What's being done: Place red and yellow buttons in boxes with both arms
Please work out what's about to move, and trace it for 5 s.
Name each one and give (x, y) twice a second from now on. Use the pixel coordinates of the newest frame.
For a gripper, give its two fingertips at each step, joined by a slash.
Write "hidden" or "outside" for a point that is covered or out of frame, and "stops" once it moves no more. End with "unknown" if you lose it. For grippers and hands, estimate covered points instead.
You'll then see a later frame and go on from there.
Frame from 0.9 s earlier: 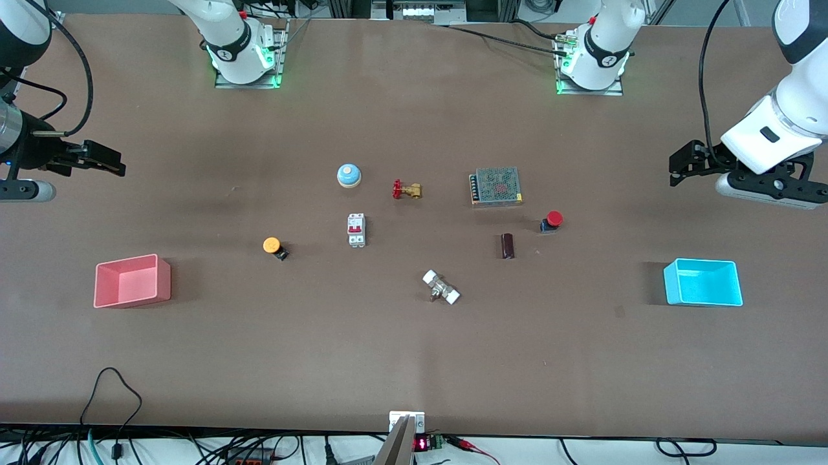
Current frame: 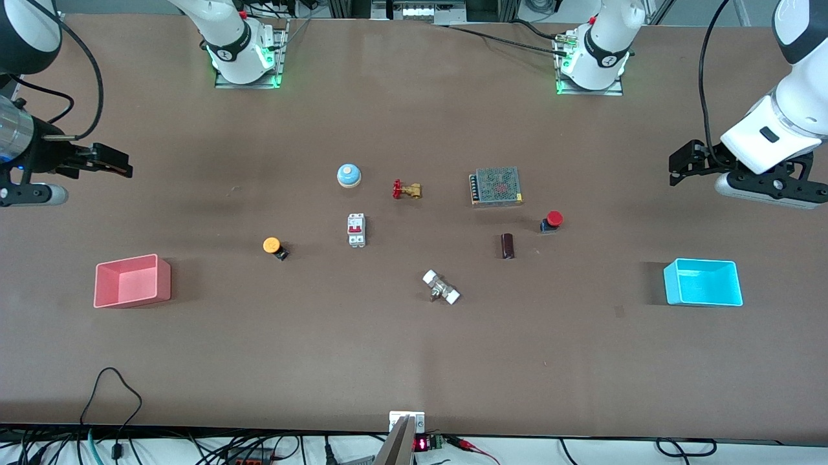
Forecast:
red push button: (551, 221) (551, 221) (551, 221) (551, 221) hidden hidden hidden (673, 242) (705, 262) (708, 272) (703, 273)
yellow push button: (274, 247) (274, 247) (274, 247) (274, 247) (274, 247) (274, 247) (274, 247) (274, 247) (274, 247) (274, 247) (206, 245)
robot's left gripper: (673, 182)/(725, 191) (656, 185)/(703, 194) (598, 211)/(641, 213) (550, 225)/(587, 224) (534, 223)/(567, 221) (538, 224)/(553, 222) (576, 229)/(593, 229) (684, 244)/(703, 244) (709, 266)/(726, 268) (700, 275)/(717, 277) (692, 274)/(717, 277)
robot's right gripper: (80, 175)/(129, 173) (120, 197)/(166, 193) (156, 227)/(197, 232) (206, 232)/(243, 238) (231, 242)/(262, 256) (246, 242)/(277, 255) (257, 242)/(286, 256) (258, 241)/(286, 255) (266, 244)/(282, 252) (269, 246)/(281, 252) (214, 245)/(229, 247)

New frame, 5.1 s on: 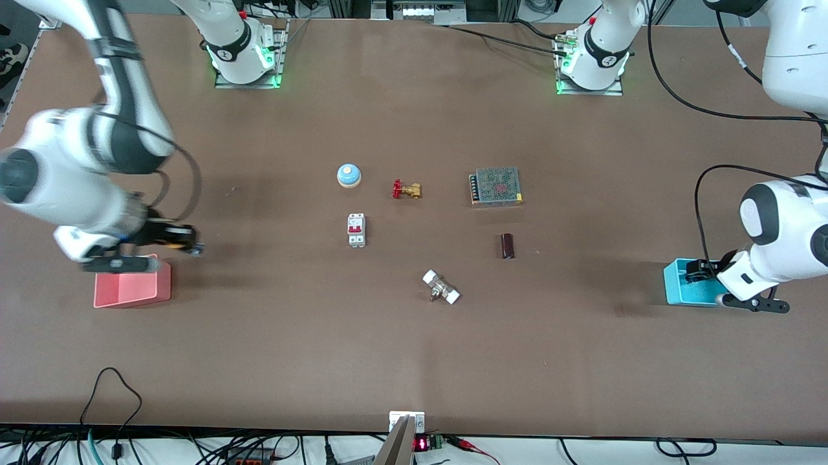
yellow push button: (182, 244) (111, 251) (105, 274) (114, 278) (121, 281) (127, 283) (131, 284) stops
robot's left gripper: (691, 274)/(723, 277) (709, 252)/(752, 259) (671, 210)/(720, 215) (674, 194)/(726, 197) (679, 187)/(732, 189) (688, 179)/(740, 180) stops
robot's right gripper: (179, 245)/(195, 245) (108, 254)/(124, 251) (101, 277)/(117, 272) (112, 280)/(127, 275) (120, 284)/(134, 280) (123, 285)/(138, 280) (125, 287)/(142, 281) (114, 289)/(147, 279) (88, 279)/(128, 265) (61, 216)/(111, 209) (84, 178)/(136, 172)

